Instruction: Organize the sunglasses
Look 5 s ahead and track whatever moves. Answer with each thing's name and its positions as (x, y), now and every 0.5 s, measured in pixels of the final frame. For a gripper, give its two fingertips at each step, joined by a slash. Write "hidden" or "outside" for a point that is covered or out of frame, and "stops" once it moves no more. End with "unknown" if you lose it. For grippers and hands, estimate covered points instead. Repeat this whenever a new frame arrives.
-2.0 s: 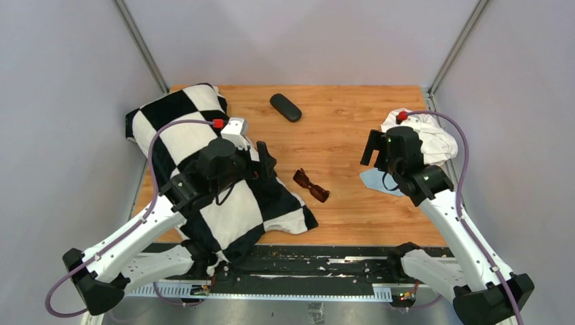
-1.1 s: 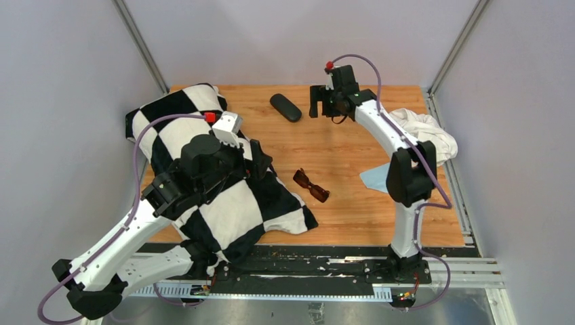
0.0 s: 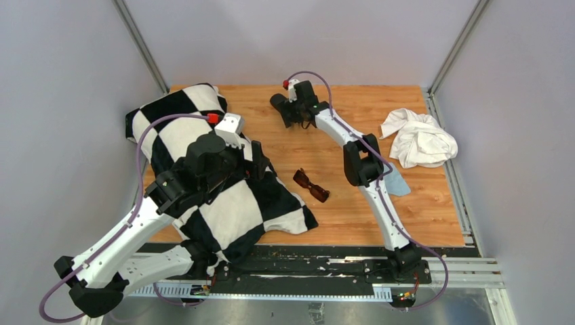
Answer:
black glasses case: (286, 107) (294, 118) (332, 155) (336, 162) (333, 163) (332, 163) (332, 163) (341, 161) stops
robot's left gripper: (240, 151)/(268, 158) (243, 151)/(271, 158) (268, 152)/(294, 156) (280, 156)/(305, 158) (288, 151)/(313, 154) (319, 159)/(343, 164) (323, 162)/(342, 167) (328, 159)/(334, 160) (313, 150)/(333, 158) (327, 142)/(344, 156) (299, 153)/(321, 158)
robot's right gripper: (285, 122)/(302, 113) (294, 128)/(307, 121) (331, 159)/(347, 156) (323, 169)/(346, 169) (348, 151)/(373, 155) (366, 168)/(390, 177) (367, 176)/(390, 186) (360, 175)/(382, 184) (363, 165)/(382, 176) (372, 167)/(391, 179) (356, 168)/(378, 177)

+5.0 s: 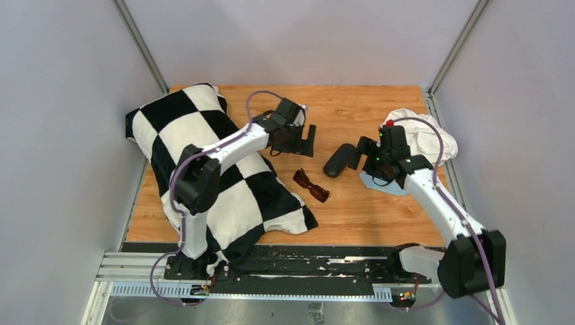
black glasses case: (340, 160) (340, 160) (340, 161) (336, 163) (326, 147) (320, 142) (317, 143) stops
robot's left gripper: (292, 152)/(314, 155) (272, 154)/(296, 155) (271, 160)/(295, 161) (272, 163)/(296, 163) (286, 150)/(302, 146) (298, 141)/(308, 139) (307, 139)/(317, 137) (310, 136)/(318, 134) (311, 136)/(318, 134) (310, 135)/(316, 133) (308, 137)/(313, 132)
robot's right gripper: (350, 165)/(373, 173) (335, 155)/(357, 165) (332, 158)/(349, 165) (330, 160)/(346, 165) (320, 147)/(326, 149) (319, 140)/(317, 143) (316, 143)/(313, 145) (315, 145)/(311, 146) (315, 144)/(311, 146) (315, 141)/(310, 146) (324, 151)/(318, 160)

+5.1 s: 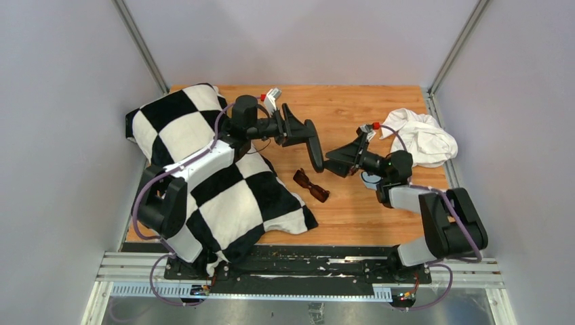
black glasses case: (314, 146) (314, 149) (314, 149) (314, 149) (314, 149) (314, 148) (314, 148) (313, 149) (313, 149) (315, 140) (318, 131)
robot's left gripper: (308, 139)/(313, 133) (309, 142)/(314, 136) (309, 143)/(314, 137) (309, 143)/(314, 137) (308, 143)/(313, 136) (308, 142)/(313, 136) (307, 142)/(312, 136) (307, 143)/(312, 137) (306, 144)/(311, 138) (303, 131)/(307, 127) (306, 123)/(308, 121)
robot's right gripper: (326, 153)/(321, 163) (321, 147)/(318, 156) (317, 143)/(313, 151) (312, 147)/(309, 153) (313, 144)/(309, 153) (313, 144)/(309, 152) (313, 143)/(309, 152) (314, 143)/(310, 152) (313, 144)/(310, 153) (319, 130)/(313, 141) (320, 123)/(314, 135)

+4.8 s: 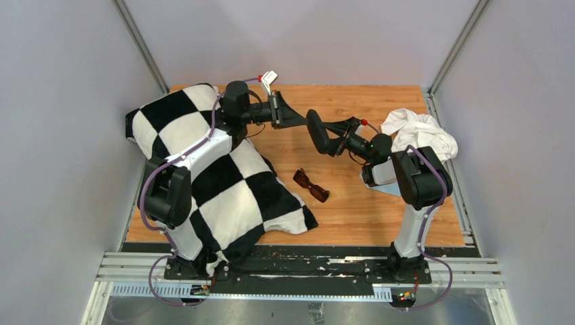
robot's left gripper: (307, 122)/(307, 122) (301, 130)/(308, 119) (308, 134)/(316, 122) (308, 136)/(316, 124) (310, 138)/(318, 126) (313, 135)/(318, 126) (312, 135)/(317, 126) (308, 134)/(312, 126) (307, 131)/(307, 123) (305, 135)/(305, 126) (304, 126)/(301, 122)

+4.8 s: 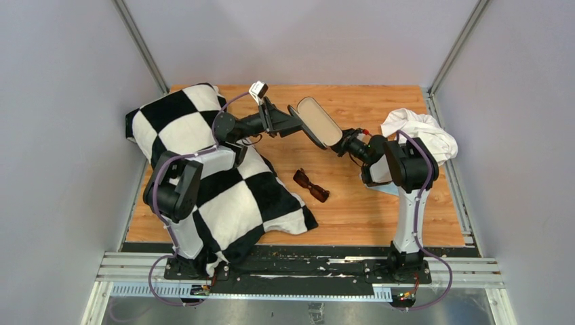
black glasses case: (315, 123) (315, 131) (319, 141) (327, 152) (332, 159) (322, 156) (321, 157) (319, 156) (316, 142) (319, 132) (320, 132)
robot's left gripper: (304, 126)/(301, 121) (304, 130)/(302, 124) (301, 139)/(303, 135) (316, 151)/(321, 145) (321, 156)/(329, 153) (298, 159)/(317, 158) (290, 143)/(311, 143) (270, 155)/(292, 156) (266, 159)/(288, 161) (271, 161)/(292, 163) (273, 160)/(293, 164)
robot's right gripper: (322, 131)/(321, 134) (327, 117)/(321, 128) (337, 115)/(340, 124) (370, 156)/(387, 160) (377, 168)/(396, 172) (368, 167)/(384, 172) (341, 175)/(357, 178) (331, 179)/(342, 183) (333, 151)/(335, 151) (340, 146)/(353, 143) (366, 164)/(377, 165)

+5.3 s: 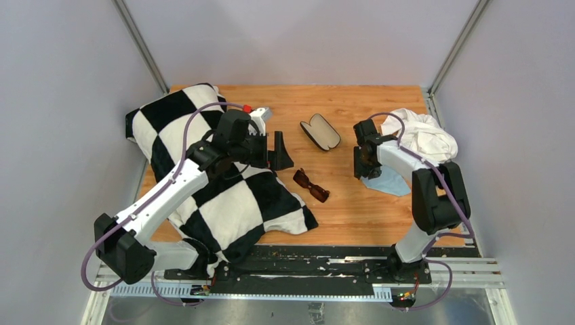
light blue cloth: (385, 180) (385, 180) (370, 175) (355, 177) (351, 184) (351, 184) (351, 184) (351, 184) (351, 184) (353, 188) (355, 191)
robot's left gripper: (272, 160)/(293, 163) (270, 160)/(291, 162) (271, 160)/(293, 162) (274, 154)/(296, 155) (308, 166)/(329, 171) (336, 177)/(349, 181) (320, 176)/(329, 177) (325, 179)/(335, 181) (332, 183)/(334, 183) (335, 185)/(335, 185) (338, 188)/(338, 188)
robot's right gripper: (360, 177)/(369, 177) (363, 173)/(364, 173) (358, 157)/(358, 157) (361, 168)/(363, 168) (377, 177)/(390, 183) (380, 176)/(386, 180) (355, 183)/(359, 185) (345, 178)/(354, 183) (352, 181)/(352, 181) (357, 189)/(358, 189) (358, 203)/(360, 204)

